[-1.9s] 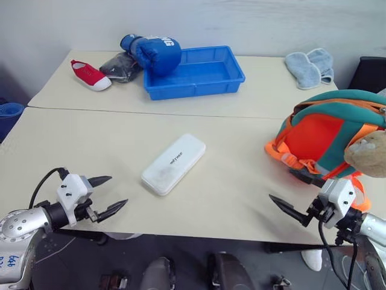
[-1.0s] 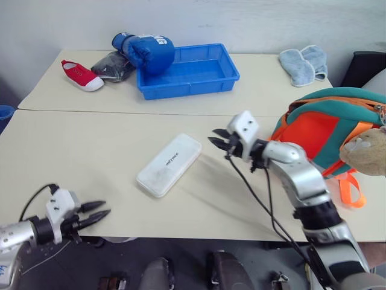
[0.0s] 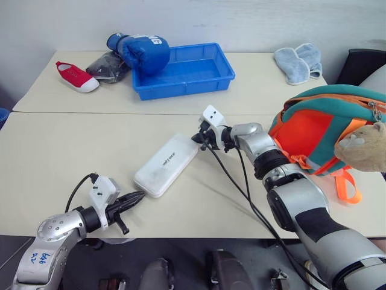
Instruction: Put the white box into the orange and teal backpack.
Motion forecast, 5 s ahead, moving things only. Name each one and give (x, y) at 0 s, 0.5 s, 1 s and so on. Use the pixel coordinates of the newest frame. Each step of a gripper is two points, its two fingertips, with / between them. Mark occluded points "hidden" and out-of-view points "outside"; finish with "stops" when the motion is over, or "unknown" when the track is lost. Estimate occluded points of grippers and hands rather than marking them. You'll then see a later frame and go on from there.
white box: (166, 165) (178, 176) (191, 188) (193, 190) (194, 190) (193, 190) (191, 185) (190, 180) (200, 176) (197, 168) (178, 147)
orange and teal backpack: (330, 131) (335, 134) (339, 136) (340, 137) (340, 137) (343, 140) (344, 141) (345, 141) (342, 139) (339, 131) (317, 137)
brown plush keychain: (366, 148) (370, 152) (375, 155) (376, 156) (376, 156) (378, 160) (380, 161) (381, 162) (378, 158) (366, 141) (335, 143)
left gripper: (144, 192)/(145, 193) (147, 191)/(149, 193) (151, 190)/(152, 193) (134, 187)/(144, 195) (149, 178)/(158, 174) (162, 182)/(173, 176) (167, 179)/(176, 174) (172, 177)/(180, 173) (182, 175)/(187, 175) (179, 167)/(182, 167) (160, 147)/(164, 147)
right gripper: (191, 138)/(192, 137) (210, 167)/(211, 165) (228, 196)/(229, 194) (253, 216)/(254, 214) (250, 205)/(251, 204) (231, 190)/(232, 188) (242, 195)/(244, 192) (252, 201)/(256, 197) (335, 208)/(358, 197) (315, 170)/(340, 158) (283, 170)/(297, 163)

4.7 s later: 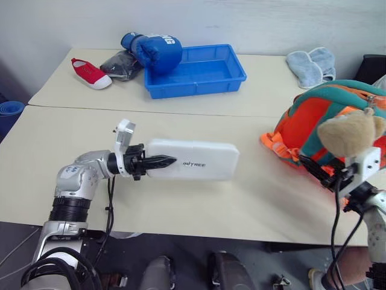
white box: (192, 159) (169, 139) (145, 119) (190, 130) (228, 144) hidden hidden hidden hidden hidden hidden
orange and teal backpack: (334, 127) (306, 143) (277, 158) (285, 160) (289, 161) (287, 154) (282, 153) (279, 145) (280, 141) stops
brown plush keychain: (350, 132) (325, 150) (301, 167) (312, 178) (313, 187) (305, 171) (296, 168) (279, 152) (281, 138) (249, 83) (207, 111)
left gripper: (173, 159)/(177, 159) (151, 140)/(155, 140) (130, 121)/(133, 120) (174, 128)/(177, 133) (225, 136)/(226, 145) (264, 124)/(261, 138) (229, 112)/(217, 151) (309, 134)/(274, 190) (300, 135)/(279, 155) (249, 57)/(264, 81) (209, 95)/(218, 104)
right gripper: (298, 155)/(314, 147) (274, 180)/(285, 173) (249, 205)/(257, 200) (262, 201)/(269, 197) (263, 199)/(270, 195) (254, 190)/(262, 186) (252, 184)/(259, 181) (244, 176)/(251, 172) (245, 172)/(252, 169) (269, 178)/(274, 176) (272, 175)/(277, 173)

